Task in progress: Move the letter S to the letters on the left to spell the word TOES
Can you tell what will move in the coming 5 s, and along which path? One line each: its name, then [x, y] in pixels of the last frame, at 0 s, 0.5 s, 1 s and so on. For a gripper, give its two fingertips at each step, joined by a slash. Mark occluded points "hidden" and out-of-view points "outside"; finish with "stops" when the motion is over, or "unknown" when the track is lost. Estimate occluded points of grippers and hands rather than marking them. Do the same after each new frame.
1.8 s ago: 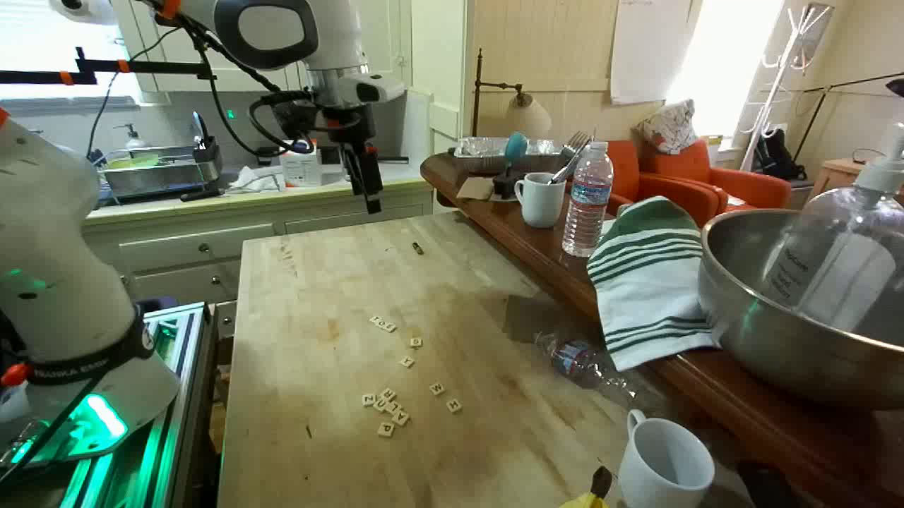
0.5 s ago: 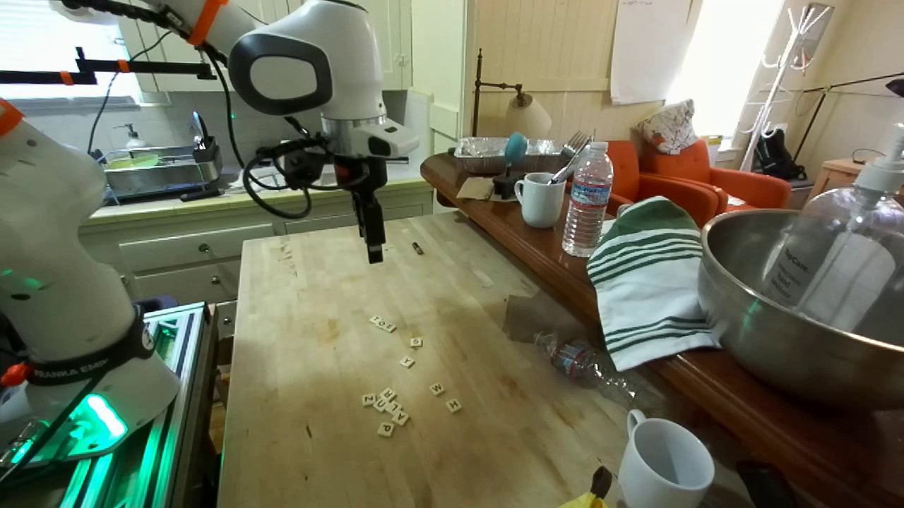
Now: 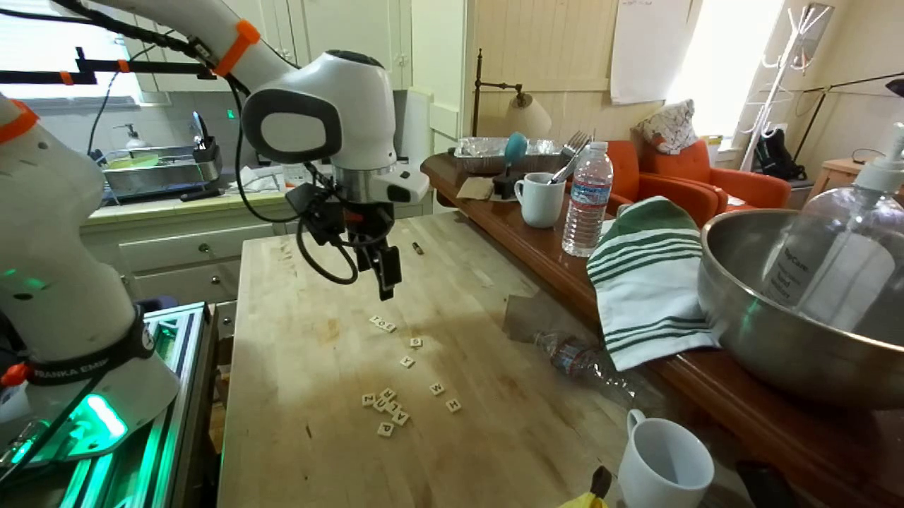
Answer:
gripper: [386, 298]/[365, 272] [388, 296]/[366, 271] [400, 309]/[368, 286] [398, 317]/[378, 306] [399, 317]/[399, 317] [409, 325]/[409, 325] [412, 334]/[411, 334] [417, 338]/[417, 338] stops

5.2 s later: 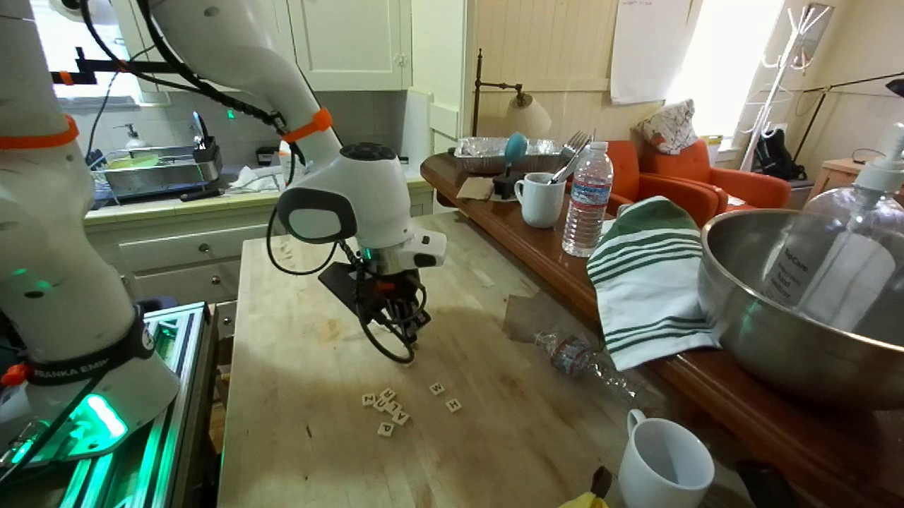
letter tile S: [410, 341] [404, 338] [401, 333] [397, 329] stops
gripper: [411, 341]/[410, 340] [403, 336]/[402, 336] [398, 331]/[398, 331] [397, 327]/[396, 327] [396, 326]/[396, 326] [396, 326]/[396, 326] [399, 321]/[399, 321] [401, 309]/[401, 309] [390, 304]/[389, 303] [391, 300]/[373, 288] [397, 295]/[362, 277]

